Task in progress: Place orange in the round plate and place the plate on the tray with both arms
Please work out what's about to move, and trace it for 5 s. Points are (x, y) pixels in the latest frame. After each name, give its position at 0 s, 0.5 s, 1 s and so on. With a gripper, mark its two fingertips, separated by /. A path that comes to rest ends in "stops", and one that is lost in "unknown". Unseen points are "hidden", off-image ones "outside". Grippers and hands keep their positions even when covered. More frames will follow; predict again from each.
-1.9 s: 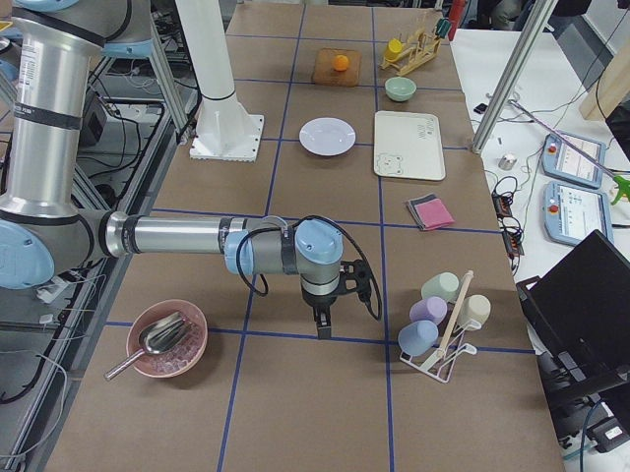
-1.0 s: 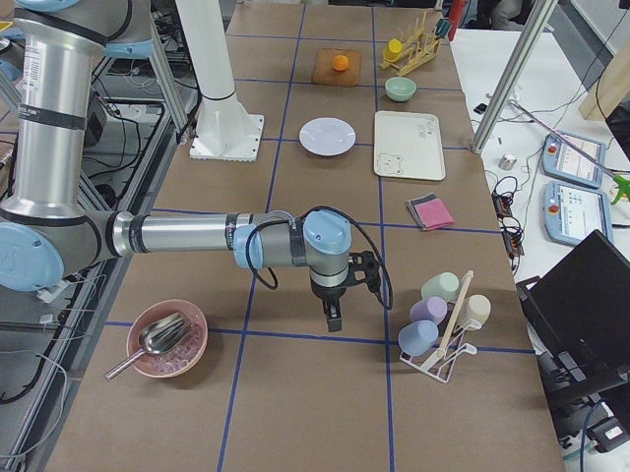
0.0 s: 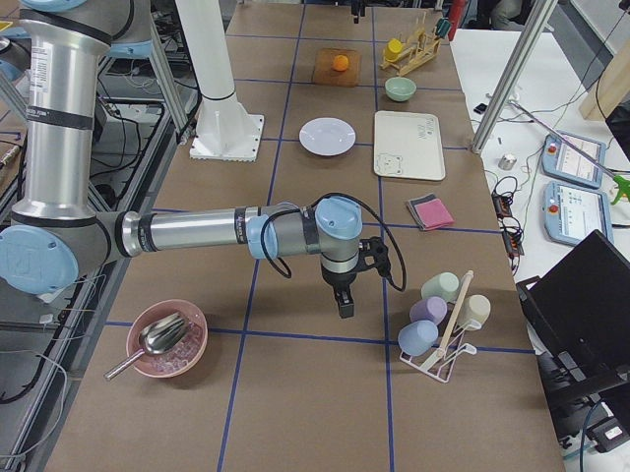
orange: (341, 63) (341, 63) (341, 63) (341, 63) (341, 61) (341, 58) (340, 63) (332, 93) (327, 118) (329, 129) (331, 139)
robot's left gripper: (363, 15)/(357, 22) (353, 39)/(348, 48) (346, 49)/(341, 58) (344, 53)/(339, 62) (345, 57)/(339, 65) (345, 58)/(340, 64) (346, 53)/(342, 61) (333, 84)/(331, 92) (328, 118)/(328, 129) (332, 127)/(332, 138) (331, 121)/(330, 134)
robot's right gripper: (335, 281)/(343, 313) (335, 281)/(343, 313) (335, 282)/(343, 314) (335, 282)/(343, 314) (335, 282)/(343, 314) (335, 282)/(343, 314) (335, 282)/(343, 314) (335, 281)/(343, 313) (336, 280)/(345, 311) (336, 278)/(345, 310) (339, 266)/(350, 297)

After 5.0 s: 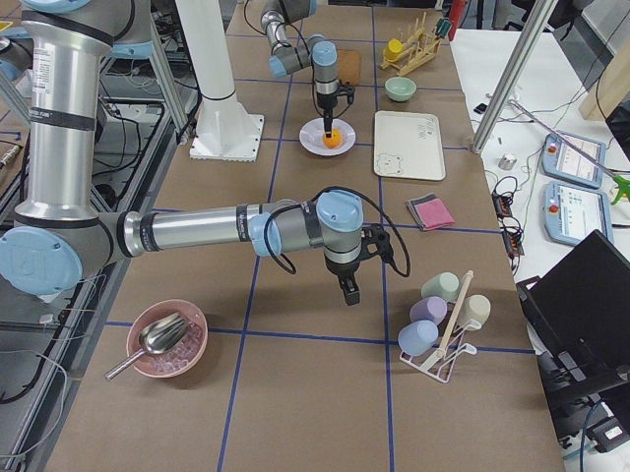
orange: (332, 139) (327, 137) hidden hidden hidden hidden (328, 136) (335, 135) (342, 133) (344, 131) (359, 126)
round white plate: (327, 137) (327, 137) (327, 137) (327, 137) (327, 137) (327, 137) (328, 136) (331, 134) (334, 131) (336, 129) (351, 125)
robot's left gripper: (331, 123)/(329, 136) (343, 77)/(338, 90) (364, 24)/(355, 35) outside outside stops
robot's right gripper: (339, 268)/(350, 299) (347, 245)/(358, 275) (355, 193)/(358, 221) (345, 145)/(340, 170) (327, 128)/(316, 150) (318, 127)/(306, 147) (319, 136)/(307, 154) (324, 141)/(316, 155) (327, 144)/(324, 149) (331, 135)/(329, 138) (339, 121)/(338, 122)

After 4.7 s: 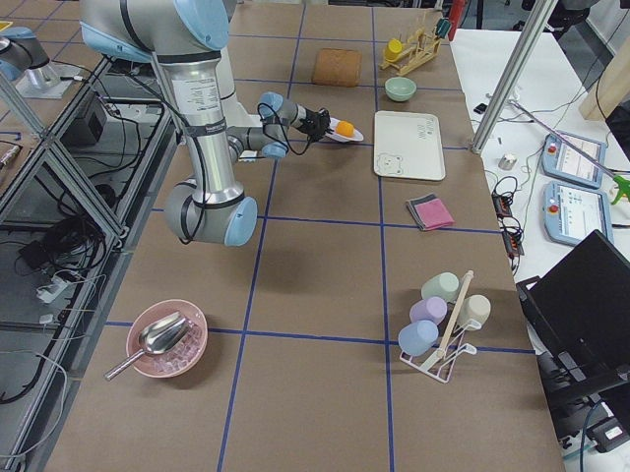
orange: (345, 130) (367, 124) (390, 119) (405, 127) (417, 137) (418, 141) stops
round white plate: (337, 128) (359, 123) (380, 119) (395, 128) (408, 140) stops
robot's right gripper: (333, 131)/(332, 133) (346, 116)/(345, 117) (375, 121)/(374, 122) (401, 137)/(400, 138) (400, 131)/(393, 145) (382, 129)/(376, 150) (388, 138)/(387, 158) (392, 181)/(400, 204) (371, 244)/(386, 271) (337, 299)/(351, 331) (322, 314)/(333, 349)

